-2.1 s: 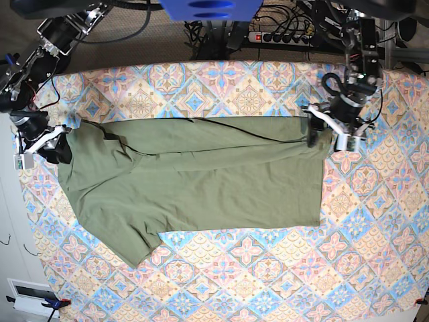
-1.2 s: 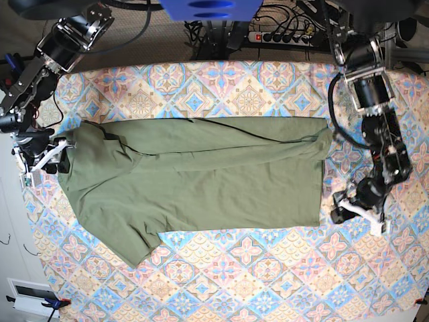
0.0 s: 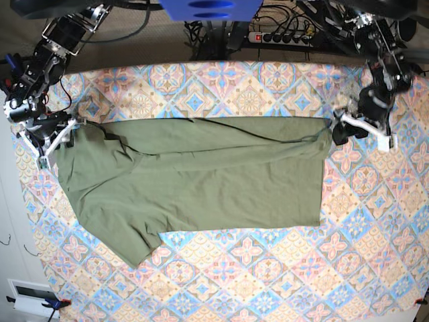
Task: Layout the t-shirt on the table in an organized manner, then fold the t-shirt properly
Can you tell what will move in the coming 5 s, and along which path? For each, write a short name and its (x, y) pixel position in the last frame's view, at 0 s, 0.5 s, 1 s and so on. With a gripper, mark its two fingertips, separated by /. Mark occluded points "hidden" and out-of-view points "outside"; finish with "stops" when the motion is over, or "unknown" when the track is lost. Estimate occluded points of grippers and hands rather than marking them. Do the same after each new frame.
green t-shirt: (186, 177) (186, 177) (186, 177) (186, 177) (186, 175) (187, 170) (190, 163) (198, 146) (203, 141) (211, 136) (220, 132)
robot's left gripper: (349, 140)/(330, 144) (331, 107)/(317, 115) (310, 123)/(300, 131) (298, 123)/(298, 123) (304, 122)/(303, 123) (304, 122)/(304, 122) (317, 117)/(317, 117) (331, 92)/(331, 92) (331, 88)/(331, 88) (351, 80)/(350, 80) (347, 67)/(342, 69)
robot's right gripper: (74, 136)/(63, 138) (75, 137)/(64, 138) (75, 131)/(64, 132) (76, 107)/(66, 106) (78, 118)/(63, 112) (81, 137)/(72, 132) (74, 113)/(72, 112) (71, 87)/(69, 86) (69, 84)/(67, 83) (51, 86)/(48, 86) (51, 94)/(48, 93)

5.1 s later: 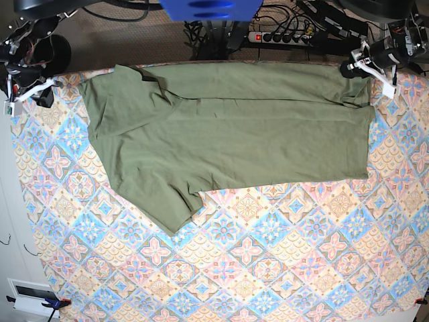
robot's left gripper: (348, 66)/(340, 69) (367, 82)/(353, 85) (386, 141)/(372, 145) (378, 172)/(364, 177) (369, 164)/(356, 171) (337, 173)/(335, 173) (331, 165)/(330, 165) stops
robot's right gripper: (53, 97)/(51, 96) (59, 124)/(56, 124) (82, 159)/(72, 159) (92, 168)/(81, 170) (98, 166)/(86, 167) (98, 166)/(86, 167) (123, 180)/(112, 185) (114, 183)/(104, 186) (125, 177)/(116, 181) (121, 177)/(120, 178) (97, 192)/(95, 193)

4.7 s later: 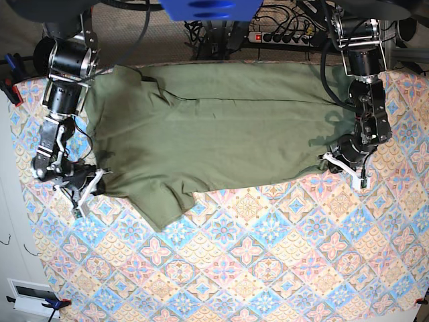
green t-shirt: (217, 131) (214, 135) (210, 131) (206, 116) (204, 108) stops
robot's left gripper: (330, 165)/(329, 165) (331, 177)/(330, 177) (344, 164)/(342, 164) (348, 132)/(347, 132) (342, 107)/(341, 107) (352, 108)/(334, 107) (344, 111)/(329, 112) stops
robot's right gripper: (107, 181)/(105, 181) (98, 190)/(96, 190) (81, 169)/(79, 170) (75, 139)/(73, 139) (61, 121)/(56, 124) (60, 134)/(47, 138) (114, 169)/(102, 176) (120, 164)/(106, 171) (126, 156)/(112, 161) (136, 154)/(134, 155) (115, 123)/(114, 124)

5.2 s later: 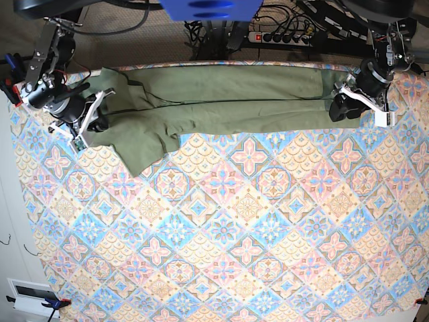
robot's left gripper: (343, 112)/(329, 113) (343, 112)/(329, 113) (343, 112)/(329, 113) (344, 117)/(330, 118) (344, 116)/(330, 118) (345, 114)/(332, 116) (347, 118)/(333, 120) (353, 119)/(339, 120) (386, 110)/(373, 113) (362, 103)/(344, 107) (354, 95)/(337, 99)
robot's right gripper: (105, 119)/(103, 120) (112, 154)/(100, 160) (132, 147)/(117, 155) (136, 152)/(123, 159) (135, 152)/(134, 153) (121, 146)/(121, 146) (108, 105)/(108, 105) (106, 95)/(91, 103) (89, 100)/(76, 105) stops

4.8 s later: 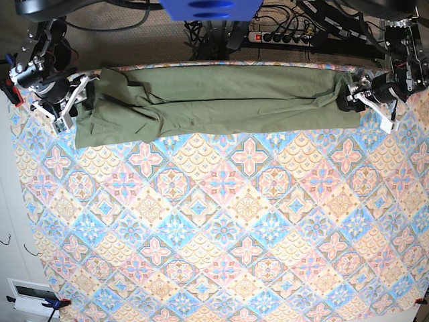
green t-shirt: (211, 101) (211, 101) (209, 101) (238, 103) (239, 104) (222, 103) (216, 103) stops
robot's left gripper: (355, 98)/(337, 102) (355, 93)/(337, 96) (333, 93)/(328, 93) (373, 113)/(372, 113) (357, 115)/(355, 115) (307, 109)/(305, 109) (273, 104)/(271, 103) (270, 113)/(258, 110) (322, 121)/(309, 119) stops
robot's right gripper: (90, 100)/(77, 106) (91, 101)/(77, 106) (93, 102)/(80, 108) (94, 103)/(81, 108) (92, 107)/(79, 112) (78, 108)/(65, 112) (68, 108)/(55, 111) (68, 109)/(55, 112) (105, 101)/(86, 110) (119, 109)/(101, 117) (131, 108)/(115, 113)

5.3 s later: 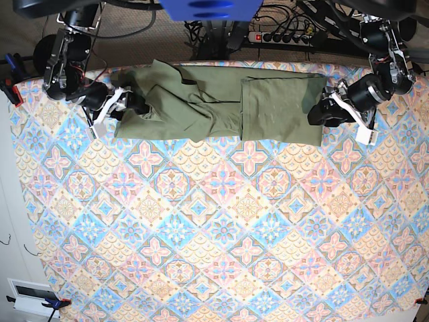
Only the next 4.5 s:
green t-shirt: (217, 103) (203, 110) (189, 117) (176, 130) (164, 146) (186, 134) (196, 134) (197, 133) stops
robot's right gripper: (146, 104)/(130, 109) (154, 100)/(140, 104) (128, 117)/(127, 117) (89, 143)/(88, 143) (88, 167)/(86, 167) (140, 141)/(138, 142) (180, 144)/(178, 145) (206, 133)/(203, 136) (211, 109)/(202, 123) (170, 127)/(160, 138)

